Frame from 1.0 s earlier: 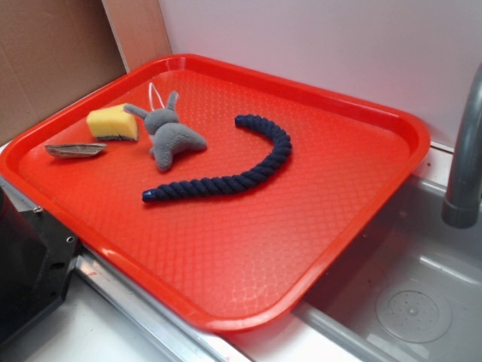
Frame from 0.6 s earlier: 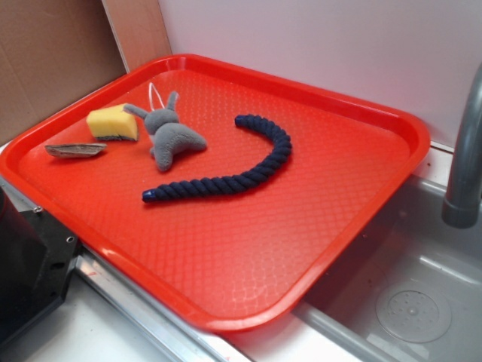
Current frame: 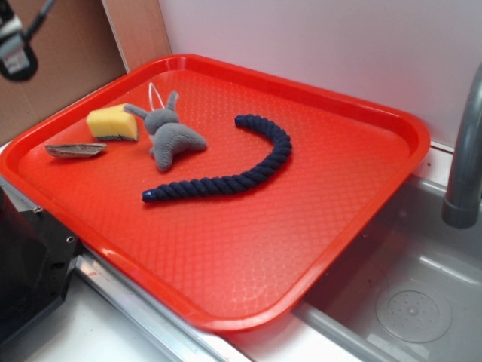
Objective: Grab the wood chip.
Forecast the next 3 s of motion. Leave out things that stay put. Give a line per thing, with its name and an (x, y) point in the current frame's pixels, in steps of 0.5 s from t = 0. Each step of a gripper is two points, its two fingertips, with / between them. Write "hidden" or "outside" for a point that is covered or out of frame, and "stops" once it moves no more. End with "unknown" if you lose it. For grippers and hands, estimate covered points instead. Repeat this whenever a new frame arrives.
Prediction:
brown wood chip: (75, 151) (75, 151) (75, 151) (75, 151) (73, 151) (53, 132) (60, 69)
robot's right gripper: (10, 41)/(30, 68) (49, 96)/(56, 128) (71, 130)/(78, 163) (89, 142)/(92, 169) (90, 147)/(92, 165) (70, 130)/(77, 144) (80, 62)/(96, 73)

